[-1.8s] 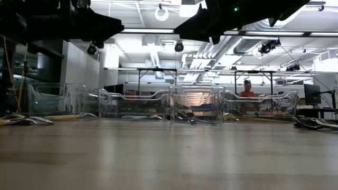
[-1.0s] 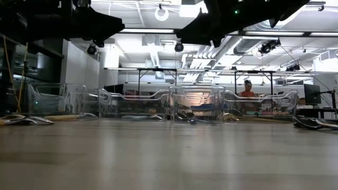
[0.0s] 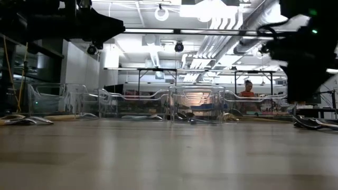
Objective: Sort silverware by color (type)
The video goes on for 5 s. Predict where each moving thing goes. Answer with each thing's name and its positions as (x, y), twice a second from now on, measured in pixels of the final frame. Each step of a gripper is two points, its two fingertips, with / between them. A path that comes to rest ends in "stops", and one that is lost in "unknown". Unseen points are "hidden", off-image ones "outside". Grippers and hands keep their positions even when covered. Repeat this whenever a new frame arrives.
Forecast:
black spoon: (318, 125) (318, 125) (318, 125) (318, 125) (318, 125) (318, 125) (318, 125) (312, 126) (292, 115) (234, 64) (198, 34)
robot's right gripper: (288, 102)/(297, 101) (333, 131)/outside (317, 118)/(330, 116) (317, 118)/(326, 116) (318, 121)/(327, 119) (319, 124)/(328, 123) (321, 132)/(330, 132) (322, 132)/(323, 132) (283, 125)/(283, 125) (211, 63)/(211, 63) (192, 19)/(192, 19)

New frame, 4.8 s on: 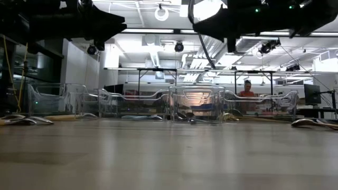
black spoon: (199, 33) (195, 36) (191, 40) (192, 59) (196, 94) (197, 107) (198, 117) stops
robot's left gripper: (127, 26)/(125, 20) (132, 30)/(130, 25) (132, 30)/(130, 25) (132, 29)/(130, 25) (132, 29)/(130, 25) (132, 29)/(130, 25) (132, 29)/(130, 25) (131, 28)/(130, 23) (125, 26)/(123, 20) (126, 29)/(124, 24) (127, 32)/(125, 27)
robot's right gripper: (194, 29)/(194, 29) (192, 16)/(192, 16) (192, 17)/(192, 17) (188, 54)/(188, 54) (189, 95)/(189, 95) (193, 104)/(193, 104) (192, 104)/(194, 104) (193, 83)/(195, 83) (194, 75)/(196, 74) (194, 29)/(194, 32) (194, 30)/(194, 32)

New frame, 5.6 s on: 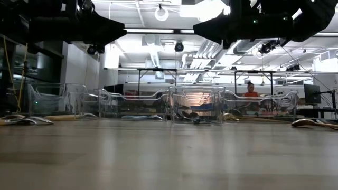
gold spoon: (317, 124) (317, 124) (317, 124) (317, 124) (317, 124) (317, 124) (317, 124) (315, 124) (307, 124) (295, 114) (244, 71)
robot's right gripper: (194, 28)/(194, 31) (194, 28)/(194, 31) (194, 29)/(194, 32) (194, 32)/(194, 35) (197, 35)/(197, 39) (277, 91)/(280, 91) (305, 111)/(309, 110) (315, 122)/(317, 121) (300, 128)/(302, 127) (294, 118)/(294, 118) (233, 75)/(233, 75)

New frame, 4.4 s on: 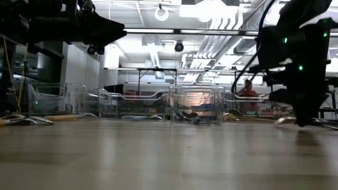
gold spoon: (305, 122) (254, 79) (203, 36) (185, 29) (185, 29) (185, 29) (183, 29) (202, 45) (234, 76) (252, 97) (255, 112)
robot's left gripper: (127, 33)/(125, 28) (127, 32)/(125, 27) (126, 25)/(124, 19) (129, 22)/(127, 17) (129, 21)/(127, 16) (129, 22)/(127, 16) (129, 22)/(127, 16) (129, 23)/(127, 18) (129, 26)/(127, 20) stops
robot's right gripper: (302, 125)/(303, 124) (245, 84)/(245, 84) (195, 24)/(195, 24) (180, 15)/(180, 15) (180, 15)/(180, 15) (180, 16)/(180, 16) (180, 16)/(180, 16) (190, 39)/(190, 39) (227, 76)/(227, 76) (246, 99)/(246, 99) (245, 109)/(245, 109)

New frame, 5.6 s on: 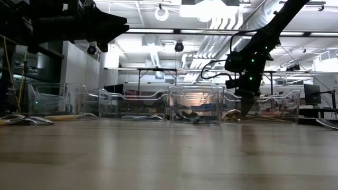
robot's left gripper: (129, 27)/(127, 21) (129, 27)/(127, 22) (129, 27)/(127, 22) (129, 29)/(127, 24) (129, 29)/(127, 24) (129, 30)/(127, 25) (129, 30)/(127, 25) (129, 30)/(127, 25) (129, 30)/(127, 25) (130, 39)/(128, 32) (57, 105)/(58, 99)
robot's right gripper: (244, 117)/(244, 117) (244, 117)/(245, 117) (243, 110)/(245, 109) (236, 78)/(239, 80) (218, 40)/(217, 46) (217, 28)/(215, 34) (217, 29)/(215, 35) (217, 36)/(215, 42) stops

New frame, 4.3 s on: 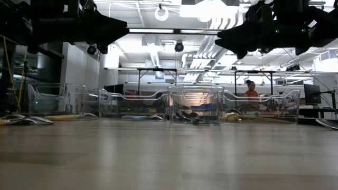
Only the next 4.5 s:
wooden-handled spoon: (17, 121) (17, 121) (17, 121) (17, 121) (20, 121) (28, 120) (76, 90) (128, 47) (131, 36) (130, 33)
robot's left gripper: (129, 30)/(127, 25) (96, 91)/(97, 85) (42, 99)/(44, 96) (20, 111)/(24, 112) (19, 124)/(24, 125) (32, 124)/(34, 124) (106, 82)/(106, 82) (146, 31)/(146, 31) (139, 24)/(139, 24) (138, 18)/(138, 18)
robot's right gripper: (217, 36)/(215, 42) (217, 36)/(215, 42) (217, 38)/(215, 44) (217, 39)/(215, 45) (217, 40)/(215, 46) (217, 40)/(215, 46) (217, 39)/(215, 46) (217, 30)/(214, 37) (201, 20)/(198, 28) (189, 26)/(187, 33)

